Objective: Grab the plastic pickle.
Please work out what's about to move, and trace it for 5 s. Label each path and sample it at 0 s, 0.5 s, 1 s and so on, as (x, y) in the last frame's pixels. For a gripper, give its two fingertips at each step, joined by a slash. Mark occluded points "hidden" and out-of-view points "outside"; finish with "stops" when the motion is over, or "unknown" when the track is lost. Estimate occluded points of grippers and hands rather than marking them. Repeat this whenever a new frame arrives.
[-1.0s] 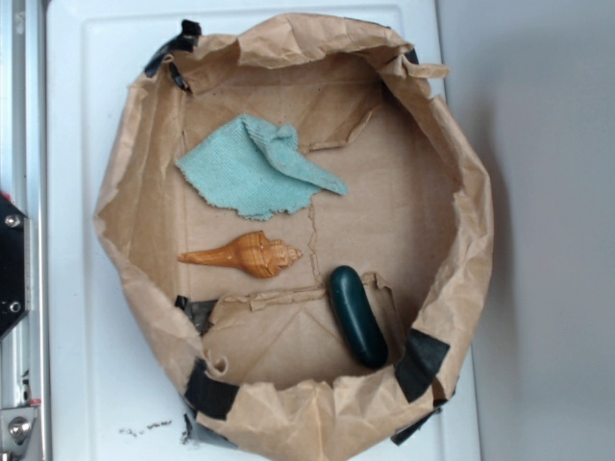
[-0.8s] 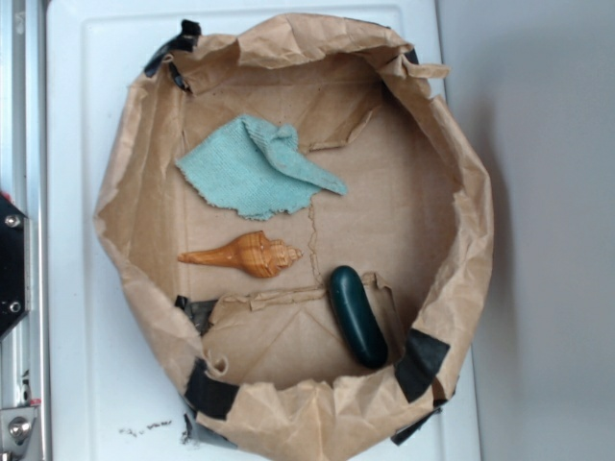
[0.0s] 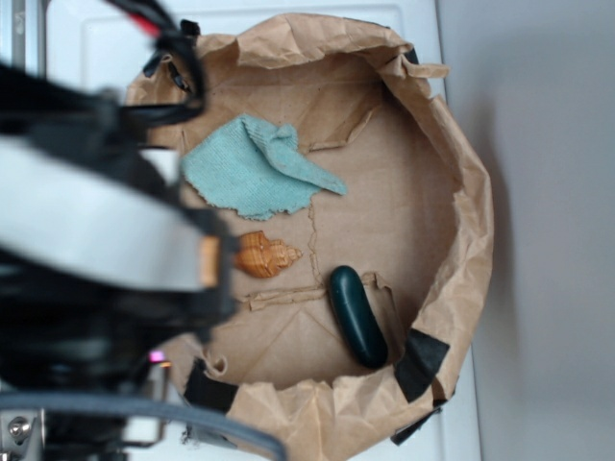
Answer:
dark green plastic pickle: (357, 316) (357, 316) (357, 316) (357, 316) (357, 316) (357, 316) hidden hidden (325, 350) stops
robot's right gripper: (170, 252)/(151, 406) (300, 238)/(268, 365) (328, 241)/(302, 360) (375, 217)/(357, 311) (359, 230)/(332, 313) (352, 284)/(321, 360) (353, 313)/(337, 357) (340, 277)/(331, 302) (329, 227)/(314, 263) (315, 239)/(275, 317) (319, 236)/(275, 321)

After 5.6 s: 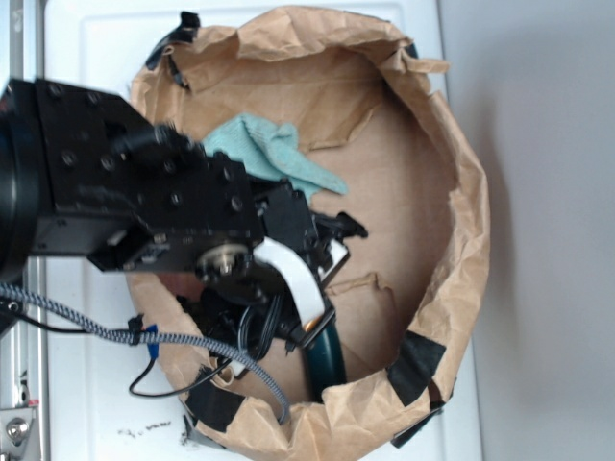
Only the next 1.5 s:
dark green plastic pickle: (325, 350) (315, 352) (313, 338) (306, 301)
robot's right gripper: (322, 309)/(259, 376) (330, 331)/(269, 390) (324, 338)/(281, 384) (316, 286)/(268, 328)

